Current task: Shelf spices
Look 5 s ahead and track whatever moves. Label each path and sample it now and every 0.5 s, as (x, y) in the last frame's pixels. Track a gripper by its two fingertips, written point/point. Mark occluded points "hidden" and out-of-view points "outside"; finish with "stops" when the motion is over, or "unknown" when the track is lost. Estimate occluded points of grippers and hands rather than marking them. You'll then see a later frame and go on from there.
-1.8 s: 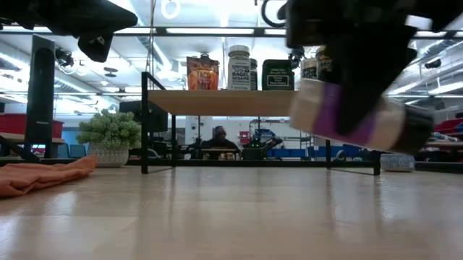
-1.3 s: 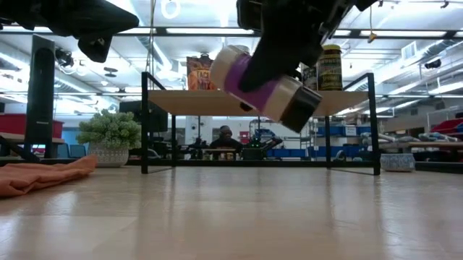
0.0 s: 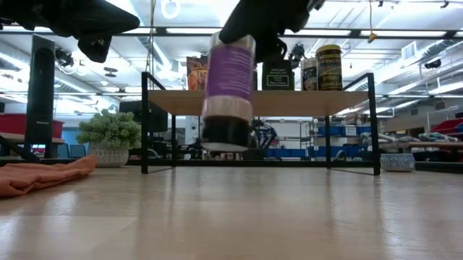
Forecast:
purple-label spice jar with black cap: (229, 92) (221, 82) (218, 127) (218, 127) (218, 127) (218, 127) (218, 127) (217, 127) (208, 139) (193, 165) (192, 165)
robot's left gripper: (138, 22)/(137, 21) (138, 22)/(137, 20) (138, 22)/(137, 20) (144, 45)/(143, 43) (163, 42)/(162, 39) (163, 48)/(162, 46) (163, 49)/(161, 48) (163, 49)/(161, 48) (163, 51)/(162, 49) stops
robot's right gripper: (222, 40)/(224, 68) (215, 35)/(217, 58) (204, 20)/(209, 59) (274, 55)/(274, 83) (338, 47)/(346, 62) (264, 42)/(286, 64) (239, 21)/(250, 45) (237, 34)/(237, 35) (240, 73)/(240, 73) (305, 103)/(305, 103) (254, 74)/(255, 76)

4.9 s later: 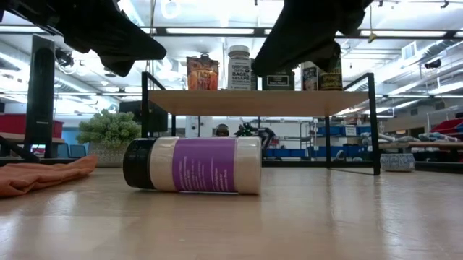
purple-label spice jar with black cap: (192, 165) (192, 165) (192, 165) (192, 165) (197, 160) (215, 124) (211, 74) (195, 81) (194, 86) (189, 99) (183, 102)
robot's left gripper: (164, 53)/(163, 52) (167, 64)/(156, 45) (137, 112)/(111, 86) (156, 167)/(126, 169) (155, 187)/(131, 188) (185, 137)/(168, 133) (171, 86)/(155, 78) (168, 88)/(152, 81) (167, 88)/(152, 81) (172, 86)/(156, 77) (172, 86)/(156, 75)
robot's right gripper: (257, 71)/(257, 72) (269, 86)/(270, 89) (336, 96)/(336, 98) (345, 86)/(345, 88) (342, 86)/(342, 88) (318, 99)/(319, 101) (311, 94)/(312, 96) (256, 57)/(258, 61) (217, 59)/(231, 73) (162, 119)/(194, 122) (167, 121)/(179, 123)

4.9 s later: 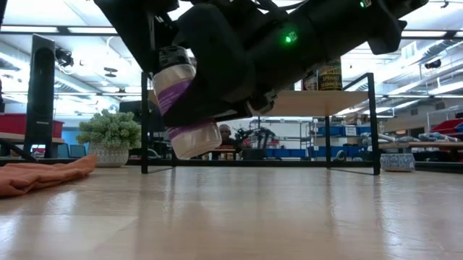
purple-label spice jar with black cap: (183, 102) (183, 103) (203, 102) (221, 116) (219, 129) (244, 129) (249, 130) (254, 130) stops
robot's left gripper: (171, 86)/(156, 76) (182, 85)/(162, 70) (209, 33)/(195, 9) (209, 17)/outside (211, 11)/outside (211, 13)/outside (209, 18)/outside (210, 16)/outside (211, 17)/outside (213, 51)/(207, 24) (214, 57)/(208, 33)
robot's right gripper: (167, 121)/(180, 123) (166, 121)/(179, 124) (187, 123)/(200, 124) (201, 134)/(213, 135) (198, 147)/(214, 151) (195, 143)/(214, 146) (217, 81)/(231, 94) (275, 44)/(279, 65) (369, 90)/(364, 107) (307, 77)/(307, 95) (276, 73)/(277, 92)

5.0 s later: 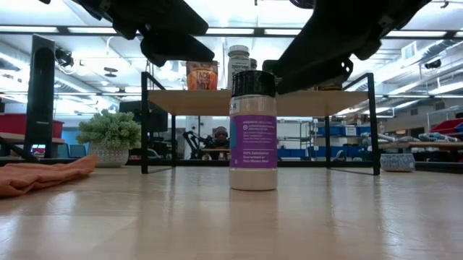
purple-label spice jar with black cap: (253, 131) (253, 131) (253, 131) (253, 131) (253, 131) (257, 117) (230, 82) (187, 37) (185, 62) (183, 68) (184, 68)
robot's left gripper: (214, 57)/(208, 31) (222, 62)/(219, 38) (246, 85)/(248, 61) (267, 101)/(276, 84) (267, 99)/(275, 85) (269, 97)/(276, 83) (244, 23)/outside (196, 13)/(197, 2) (197, 43)/(197, 34) (194, 59)/(194, 51) (195, 59)/(196, 51)
robot's right gripper: (274, 73)/(276, 90) (327, 90)/(321, 107) (372, 101)/(364, 114) (371, 101)/(363, 114) (370, 101)/(362, 113) (370, 101)/(362, 113) (370, 101)/(362, 113) (368, 98)/(361, 111) (366, 98)/(359, 111) (364, 98)/(357, 111) (361, 98)/(355, 111)

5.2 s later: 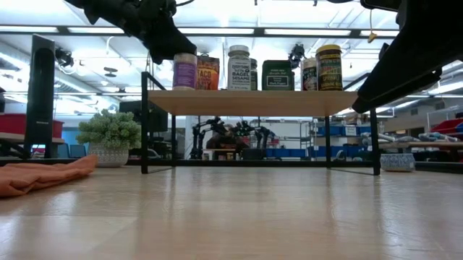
robot's left gripper: (195, 59)/(196, 51) (194, 61)/(195, 50) (182, 34)/(182, 20) (161, 9)/outside (121, 22)/outside outside outside outside outside outside (23, 74)/(27, 63)
robot's right gripper: (361, 98)/(355, 111) (361, 98)/(355, 111) (361, 98)/(356, 111) (360, 97)/(355, 110) (358, 92)/(353, 107) (357, 91)/(353, 107) (361, 88)/(358, 107) (368, 96)/(363, 116) (368, 94)/(363, 114) stops

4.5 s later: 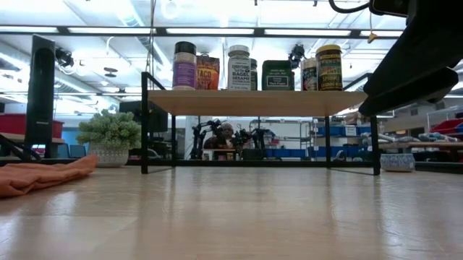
small clear spice jar with orange label: hidden (111, 30) (147, 43) (195, 60) (196, 57) (196, 50) (200, 40) (207, 64) (211, 67) (213, 66) (210, 70)
robot's left gripper: outside (42, 68)/(47, 57) (182, 43)/(187, 35) (203, 67)/(205, 61) (207, 62)/(205, 54) (203, 59)/(199, 50) (212, 38)/(209, 30) (214, 67)/(210, 62) (218, 72)/(214, 65) (221, 72)/(218, 65) (217, 74)/(215, 68)
robot's right gripper: (368, 94)/(363, 114) (367, 92)/(362, 113) (357, 95)/(353, 113) (335, 105)/(331, 115) (313, 113)/(313, 118) (304, 128)/(304, 129) (309, 134)/(309, 135) stops

